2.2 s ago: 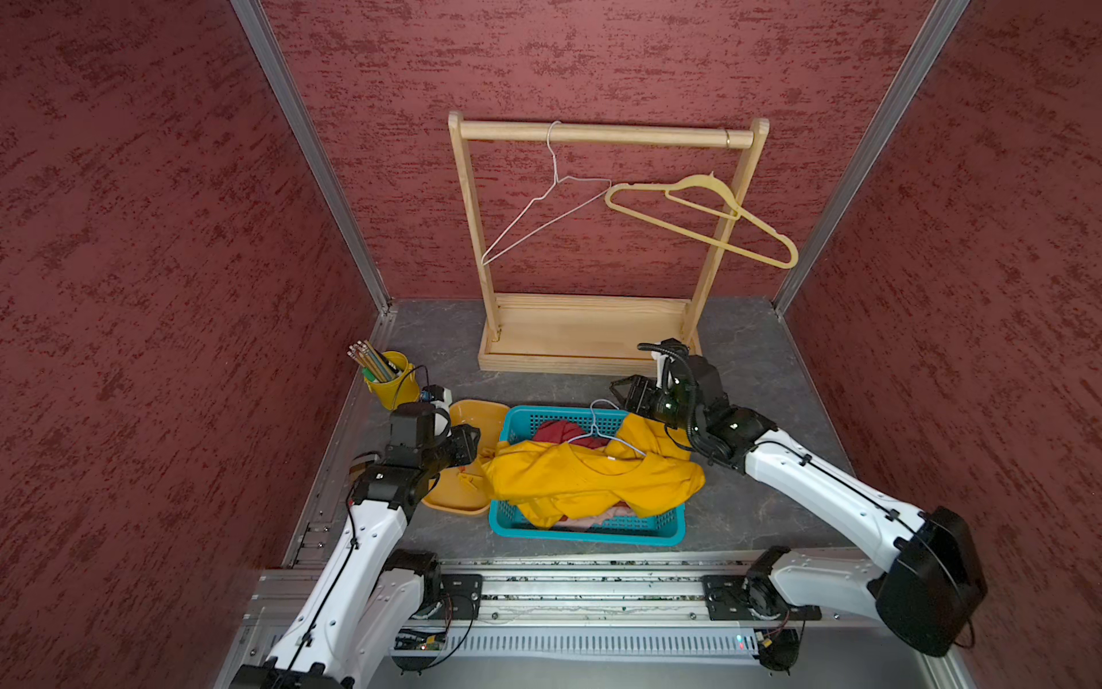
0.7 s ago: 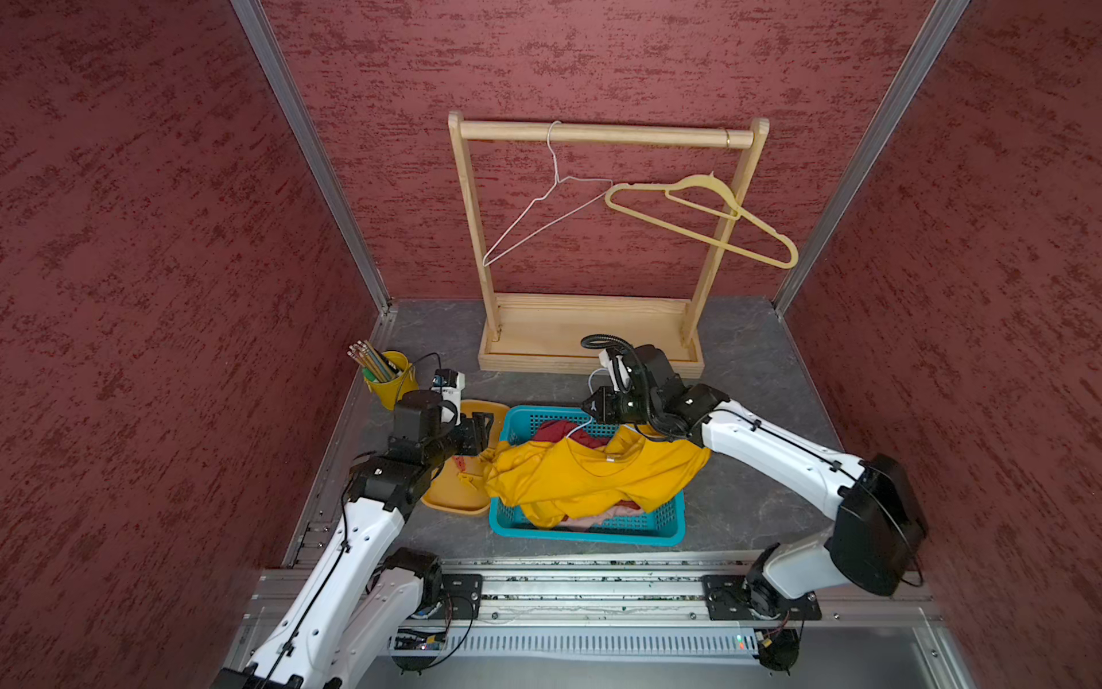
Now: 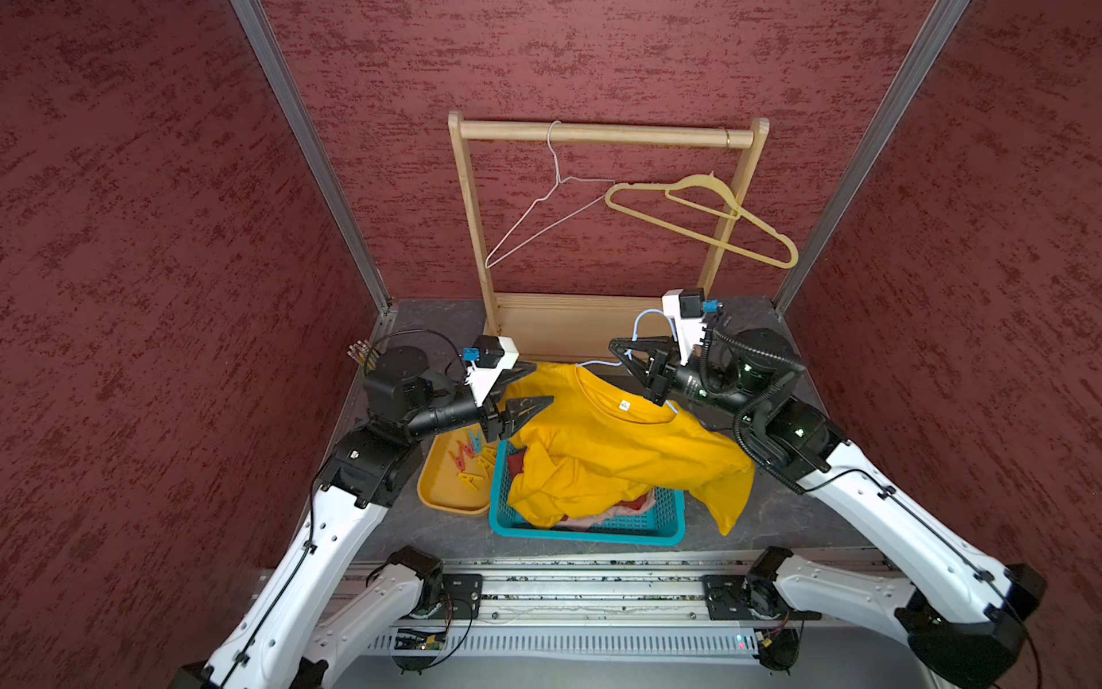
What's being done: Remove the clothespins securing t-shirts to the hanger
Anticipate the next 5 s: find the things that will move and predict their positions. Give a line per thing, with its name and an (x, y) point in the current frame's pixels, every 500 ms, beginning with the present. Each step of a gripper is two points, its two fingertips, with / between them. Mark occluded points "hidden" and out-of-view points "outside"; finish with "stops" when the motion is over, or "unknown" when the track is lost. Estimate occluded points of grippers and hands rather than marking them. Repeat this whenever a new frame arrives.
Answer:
yellow t-shirt: (620, 448) (623, 440) (602, 433) (594, 433) (591, 437) (589, 443) (590, 446) (593, 447) (597, 440) stops
light blue wire hanger: (623, 377) (615, 372) (603, 364) (593, 369) (588, 379) (587, 386) (584, 385) (581, 372) (602, 361) (622, 350) (624, 350)
robot's left gripper: (535, 368)/(551, 398) (541, 352)/(554, 388) (546, 394)/(546, 394) (525, 406)/(525, 406) (517, 421)/(517, 421) (518, 427)/(518, 427) (525, 429)/(525, 429) (524, 409)/(529, 434) (502, 374)/(518, 404) (498, 386)/(514, 410) (488, 371)/(503, 388)
robot's right gripper: (611, 345)/(612, 344) (595, 342)/(595, 341) (591, 359)/(595, 337) (664, 331)/(696, 293) (662, 369)/(687, 334) (640, 371)/(654, 341) (620, 376)/(629, 348) (614, 379)/(614, 378) (650, 372)/(650, 371) (663, 368)/(664, 367) (663, 370)/(664, 369)

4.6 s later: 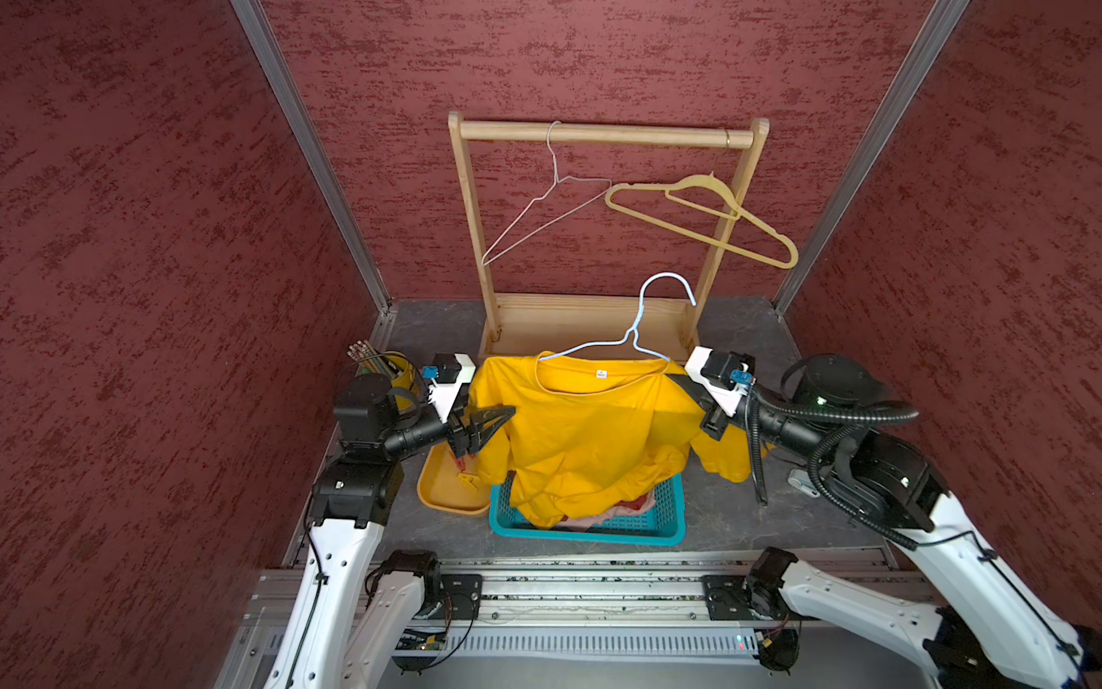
yellow t-shirt: (601, 432) (600, 432) (599, 431) (600, 432) (602, 433) (604, 434) (607, 437) (623, 438) (635, 439) (614, 445) (597, 452)
light blue wire hanger: (623, 350) (624, 350) (626, 350) (627, 352) (629, 358) (633, 361) (639, 355) (633, 341) (614, 333) (571, 349) (539, 369)
robot's left gripper: (497, 384)/(513, 409) (489, 372)/(502, 387) (484, 375)/(484, 375) (477, 380)/(477, 380) (477, 384)/(477, 384) (480, 386)/(480, 386) (483, 389)/(483, 389) (462, 385)/(477, 390) (432, 361)/(461, 374) (424, 346)/(458, 367) (446, 340)/(476, 372)
robot's right gripper: (662, 368)/(663, 367) (663, 371)/(664, 370) (667, 368)/(668, 367) (671, 372)/(672, 371) (675, 378)/(675, 377) (682, 378)/(683, 377) (698, 371)/(699, 371) (695, 359)/(696, 358) (654, 351)/(655, 350) (622, 355)/(623, 354) (588, 377)/(589, 376)

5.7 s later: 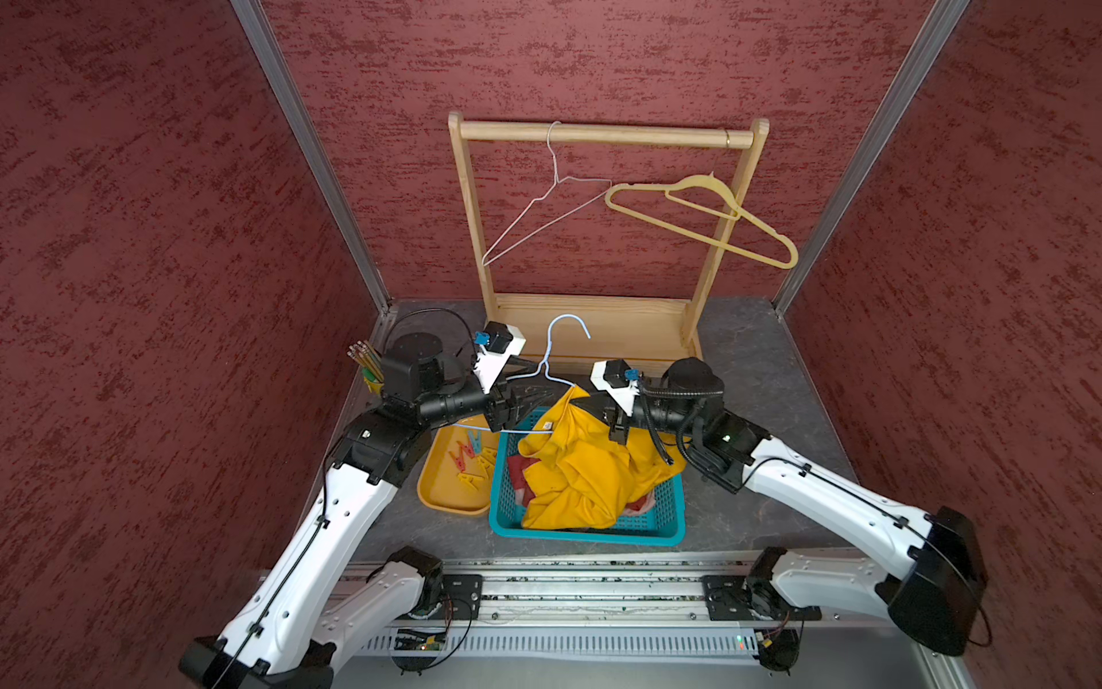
light blue wire hanger: (532, 391) (532, 391) (532, 391) (530, 396) (526, 404) (516, 412) (501, 422) (476, 432) (456, 440) (457, 443) (446, 436)
robot's left gripper: (538, 366)/(553, 390) (543, 369)/(554, 389) (527, 374)/(541, 402) (519, 369)/(533, 393) (543, 376)/(547, 384) (548, 382)/(548, 383) (527, 393)/(527, 394) (504, 404)/(505, 405) (482, 422)/(482, 423) (484, 423)/(485, 424) (463, 425)/(464, 426)
robot's right gripper: (568, 398)/(568, 398) (565, 402)/(565, 401) (565, 400)/(565, 399) (575, 407)/(575, 406) (573, 410)/(573, 409) (571, 409)/(572, 404) (570, 410)/(574, 395) (589, 417)/(595, 397) (615, 411)/(625, 389) (593, 422)/(601, 402) (612, 421)/(612, 421)

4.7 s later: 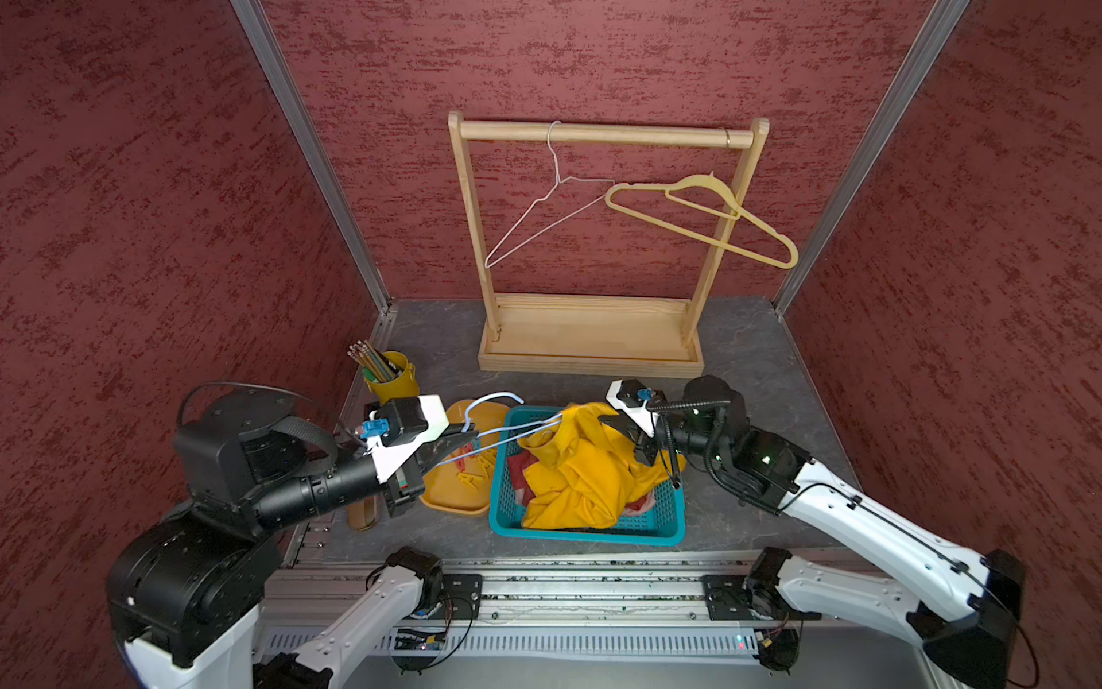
light blue wire hanger: (458, 443) (437, 432) (430, 427) (449, 420) (500, 406) (540, 408) (559, 402) (570, 416) (577, 425) (579, 424) (569, 384)
robot's left gripper: (477, 425)/(477, 426) (445, 422)/(445, 423) (434, 418)/(435, 419) (458, 403)/(458, 404) (522, 371)/(522, 372) (569, 370)/(570, 370) (560, 377)/(569, 405) (516, 391)/(526, 422) (523, 401)/(529, 426) (527, 412)/(530, 427) (519, 419)/(519, 419)
robot's right gripper: (599, 416)/(599, 416) (612, 425)/(615, 418) (608, 431)/(623, 399) (610, 413)/(626, 379) (595, 390)/(613, 360) (575, 394)/(585, 370) (579, 398)/(579, 397) (597, 418)/(597, 417) (599, 423)/(599, 423) (599, 421)/(599, 420) (609, 407)/(623, 377)

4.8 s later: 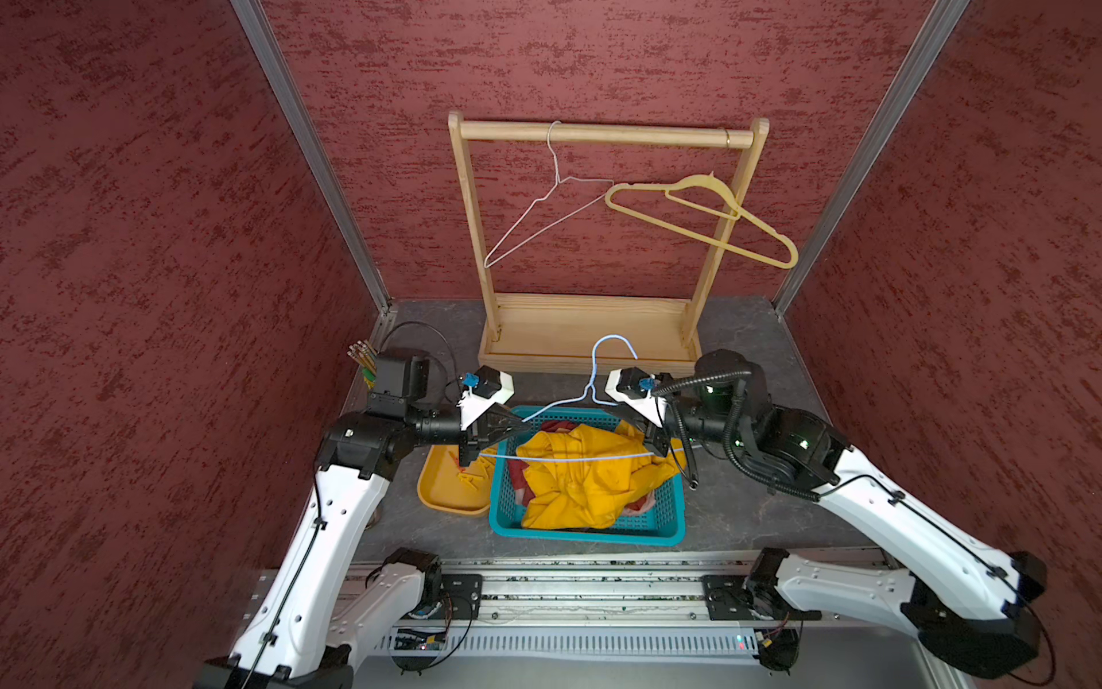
light blue wire hanger: (582, 419) (551, 331) (541, 251) (557, 203) (562, 192) (566, 199) stops
robot's left gripper: (529, 425)/(529, 425) (502, 384)/(502, 384) (511, 289)/(511, 289) (537, 231)/(537, 231) (543, 220)/(543, 220) (540, 233)/(553, 240) (522, 239)/(546, 255) (462, 353)/(489, 361) (421, 402)/(462, 394) (424, 392)/(466, 390) (437, 386)/(476, 386)
robot's right gripper: (603, 407)/(604, 405) (624, 374)/(653, 345) (643, 342)/(684, 329) (667, 332)/(709, 325) (683, 339)/(726, 335) (692, 342)/(742, 340) (704, 357)/(756, 360) (739, 377)/(787, 393) (735, 395)/(779, 410) (736, 382)/(779, 395) (731, 381)/(774, 391)

